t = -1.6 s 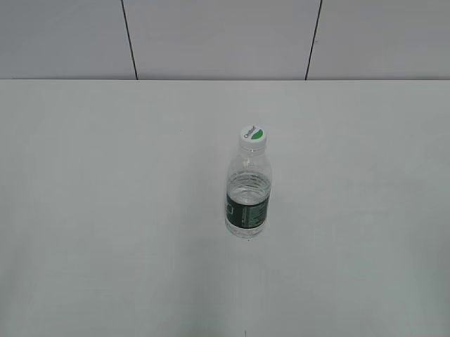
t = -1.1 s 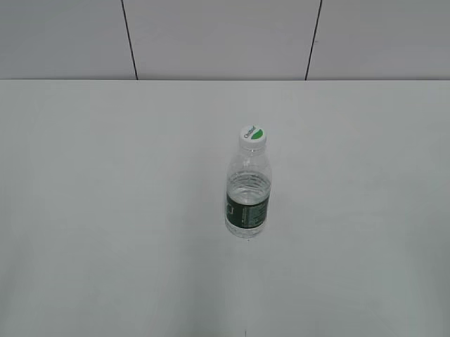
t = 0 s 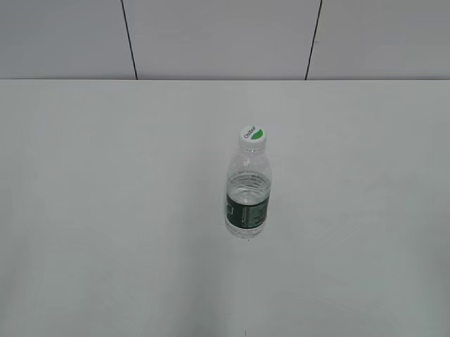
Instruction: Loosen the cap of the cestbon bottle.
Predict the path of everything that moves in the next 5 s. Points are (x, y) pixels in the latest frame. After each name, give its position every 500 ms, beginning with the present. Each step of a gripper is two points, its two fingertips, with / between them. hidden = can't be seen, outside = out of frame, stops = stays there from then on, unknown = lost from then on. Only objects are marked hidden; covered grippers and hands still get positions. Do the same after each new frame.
robot's left gripper: outside outside outside outside (3, 90)/(33, 99) (123, 134)/(139, 151) (178, 159)/(183, 189) (214, 171)/(221, 202) (251, 186)/(257, 220) (258, 189)/(263, 211) (259, 191)/(263, 210)

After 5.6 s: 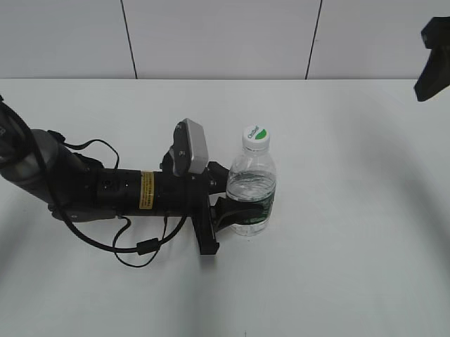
white and green bottle cap: (256, 136) (256, 136) (257, 137) (257, 137) (257, 137) (257, 137) (257, 137) (258, 130) (262, 99) (272, 99) (323, 112)
robot's right gripper: (422, 97)/outside (298, 84)/(328, 76) (244, 133)/(272, 121) (245, 142)/(272, 129) (246, 145)/(273, 132) (247, 147)/(266, 137) (261, 151)/(253, 132) (265, 146)/(252, 128) (265, 112)/(262, 91) (254, 106)/(275, 97) (314, 121)/(335, 114)

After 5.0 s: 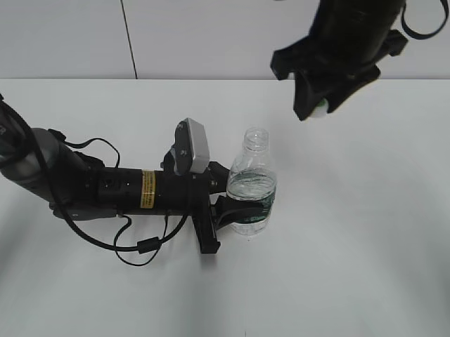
white and green bottle cap: (315, 106) (385, 170) (370, 191) (360, 203) (356, 205) stops
clear bottle with green label: (252, 186) (252, 186) (252, 186) (249, 185) (244, 184) stops
robot's left gripper: (259, 192)/(263, 209) (259, 192)/(263, 209) (259, 192)/(263, 209) (259, 192)/(263, 209) (252, 191)/(256, 207) (241, 191)/(247, 223) (201, 201)/(200, 232) (138, 129)/(151, 152) (70, 85)/(99, 98) (31, 87)/(62, 83) outside
robot's right gripper: (306, 115)/(326, 109) (373, 181)/(393, 177) (356, 202)/(375, 198) (341, 208)/(377, 202) (341, 209)/(376, 203) (341, 202)/(377, 196) (347, 168)/(385, 162) (349, 174)/(388, 168) (369, 117)/(410, 110) (400, 64)/(446, 53) (402, 67)/(449, 58)

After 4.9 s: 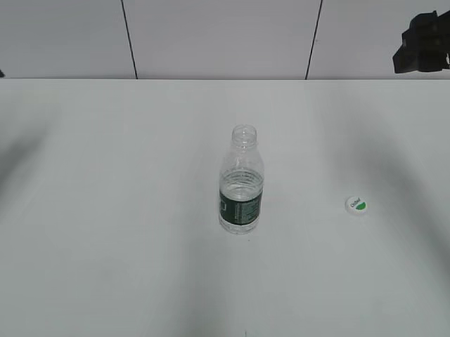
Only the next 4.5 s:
robot's left gripper: outside outside outside/(2, 152) outside outside outside stops
robot's right gripper: (402, 67)/(449, 57) (398, 67)/(445, 59) (407, 83)/outside outside outside outside outside stops

